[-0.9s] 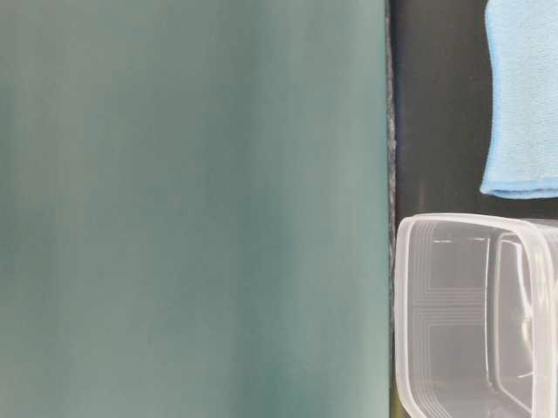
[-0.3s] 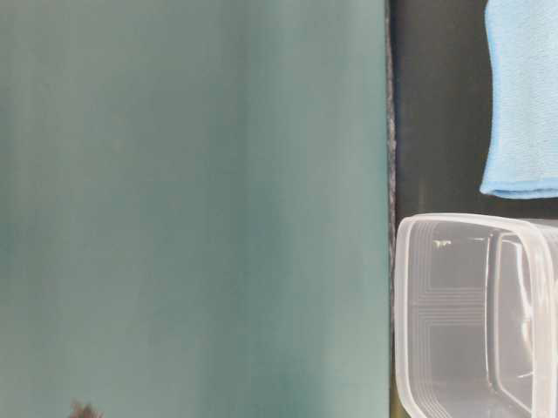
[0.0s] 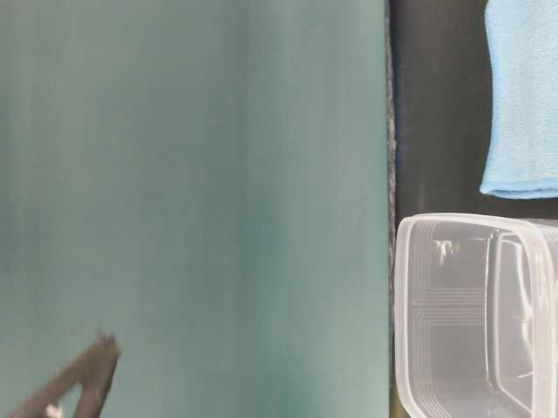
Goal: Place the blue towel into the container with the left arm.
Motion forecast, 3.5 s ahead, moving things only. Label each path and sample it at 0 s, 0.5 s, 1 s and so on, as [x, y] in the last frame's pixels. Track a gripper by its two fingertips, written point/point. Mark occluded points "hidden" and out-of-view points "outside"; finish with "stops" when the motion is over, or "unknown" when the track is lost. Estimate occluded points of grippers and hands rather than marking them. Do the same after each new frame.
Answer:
blue towel: [525, 98] [525, 98] [525, 98] [528, 96] [531, 95] [489, 136] [418, 206] [347, 277]
robot gripper: [116, 345]/[105, 335] [189, 193]/[180, 175] [436, 64]/[434, 44] outside outside outside outside [290, 329]/[287, 315]

